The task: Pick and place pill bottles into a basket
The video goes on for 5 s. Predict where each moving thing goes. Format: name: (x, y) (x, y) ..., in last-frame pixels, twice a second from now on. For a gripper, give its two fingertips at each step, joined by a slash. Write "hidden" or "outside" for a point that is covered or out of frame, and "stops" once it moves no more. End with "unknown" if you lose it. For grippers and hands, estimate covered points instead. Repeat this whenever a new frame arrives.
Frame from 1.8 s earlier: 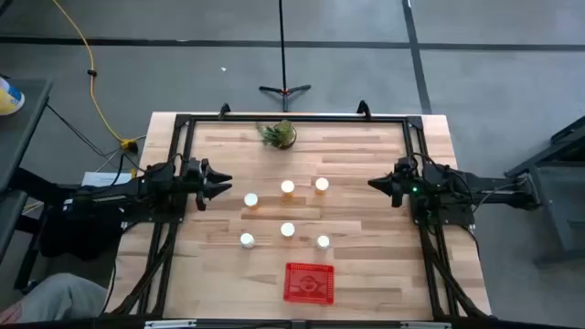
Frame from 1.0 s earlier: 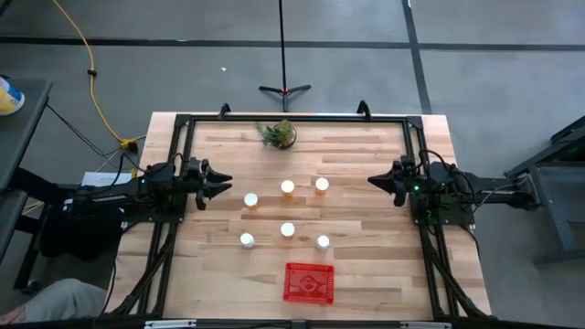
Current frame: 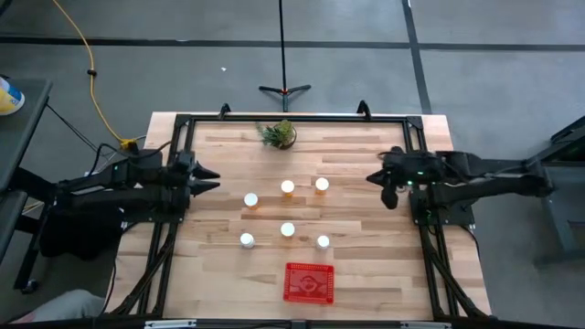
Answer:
robot's left gripper: (220, 177)/(220, 186) (223, 186)/(224, 194) (231, 183)/(233, 192) stops
robot's right gripper: (365, 179)/(365, 179) (353, 179)/(353, 179) (350, 180)/(351, 174) (344, 179)/(350, 165) (327, 191)/(333, 178) (320, 188)/(326, 176) (319, 184)/(326, 173) (314, 185)/(324, 172) (314, 193)/(326, 180) (312, 194)/(322, 182) (314, 194)/(322, 184)

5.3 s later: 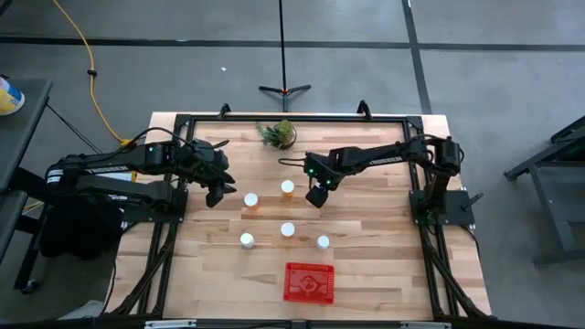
robot's right gripper: (314, 196)/(321, 188) (310, 196)/(316, 187) (303, 204)/(309, 194) (305, 245)/(313, 236) (315, 284)/(321, 273) (315, 280)/(322, 269) (317, 278)/(325, 267) stops

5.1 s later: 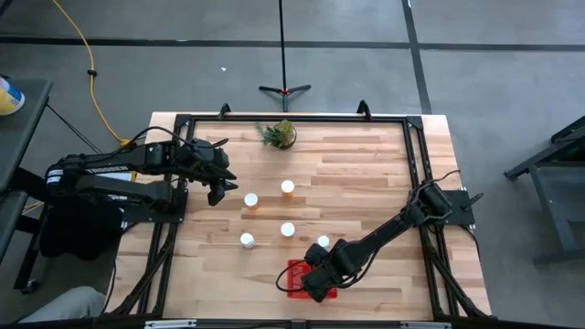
robot's right gripper: (317, 281)/(328, 266) (318, 282)/(327, 267) (318, 262)/(328, 247) (314, 246)/(325, 229) (315, 240)/(328, 222) (314, 250)/(328, 234) (305, 252)/(320, 236) (303, 248)/(320, 235) (295, 242)/(313, 231) (307, 258)/(314, 238) (329, 251)/(328, 230)

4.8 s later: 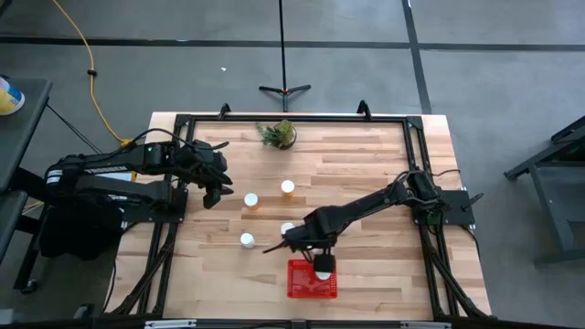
robot's left gripper: (231, 183)/(233, 193) (231, 183)/(233, 193) (239, 179)/(240, 190) (242, 178)/(242, 188) (246, 173)/(246, 184) (246, 168)/(247, 179) (245, 167)/(247, 178) (248, 170)/(250, 180) stops
robot's right gripper: (324, 257)/(325, 236) (338, 253)/(337, 231) (334, 247)/(329, 226) (326, 242)/(316, 222) (327, 245)/(316, 227) (328, 246)/(319, 228) (331, 248)/(321, 230) (322, 250)/(312, 232) (315, 254)/(305, 236) (315, 254)/(306, 239) (314, 256)/(307, 244)

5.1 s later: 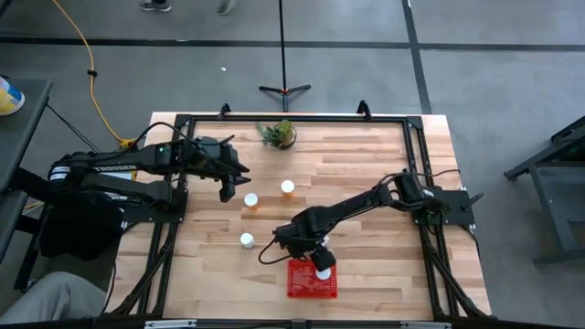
white pill bottle: (323, 243) (325, 241) (315, 236) hidden hidden (255, 249) (264, 259) (276, 264) (279, 270) (281, 275) (285, 278)
robot's left gripper: (249, 170)/(251, 181) (249, 170)/(251, 181) (248, 170)/(250, 181) (248, 173)/(250, 183) (252, 180)/(251, 191) (240, 173)/(238, 184) (237, 179)/(235, 189) (237, 177)/(235, 188) (235, 176)/(232, 187) (228, 176)/(225, 187) (226, 179)/(224, 190)
robot's right gripper: (314, 256)/(308, 245) (313, 251)/(309, 243) (301, 246)/(297, 238) (278, 241)/(275, 232) (252, 247)/(251, 237) (250, 253)/(253, 242) (257, 258)/(262, 247) (271, 261)/(277, 252) (268, 269)/(275, 261) (272, 273)/(279, 265) (278, 277)/(284, 269)

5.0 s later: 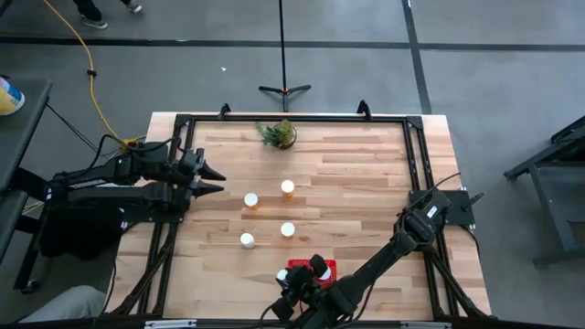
white pill bottle: (285, 278) (292, 278) (290, 281) hidden hidden hidden (303, 289) hidden (299, 290) stops
robot's right gripper: (278, 277)/(284, 269) (286, 275)/(293, 267) (283, 278)/(289, 270) (285, 289)/(292, 281) (286, 292)/(294, 283) (286, 296)/(296, 284) (283, 306)/(294, 291) (273, 273)/(283, 258) (278, 257)/(287, 239) (292, 245)/(294, 226) (289, 233)/(289, 215)

